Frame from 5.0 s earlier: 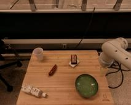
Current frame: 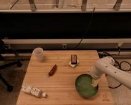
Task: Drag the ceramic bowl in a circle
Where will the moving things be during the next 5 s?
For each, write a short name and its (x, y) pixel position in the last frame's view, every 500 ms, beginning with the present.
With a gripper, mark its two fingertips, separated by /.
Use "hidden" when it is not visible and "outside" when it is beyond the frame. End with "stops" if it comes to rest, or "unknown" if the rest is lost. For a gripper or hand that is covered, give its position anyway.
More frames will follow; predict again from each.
robot's right gripper: (92, 86)/(85, 73) (92, 85)/(84, 72) (91, 84)/(84, 72) (91, 84)/(84, 72) (91, 84)/(84, 71) (90, 83)/(84, 71) (90, 83)/(84, 71) (90, 82)/(83, 70) (90, 82)/(83, 70) stops

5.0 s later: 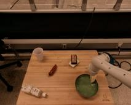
green ceramic bowl: (87, 86) (86, 85) (86, 84) (86, 83) (86, 82) (85, 81) (85, 80) (85, 79) (84, 78) (84, 77) (84, 76)
robot's right gripper: (90, 81)/(83, 69) (90, 81)/(83, 69) (90, 81)/(83, 69) (90, 80)/(83, 69) (90, 80)/(83, 69) (88, 78)/(84, 71) (86, 75)/(86, 74) (83, 71)/(83, 71) (81, 70)/(80, 70) (79, 70)/(78, 69) (76, 70)/(75, 70)

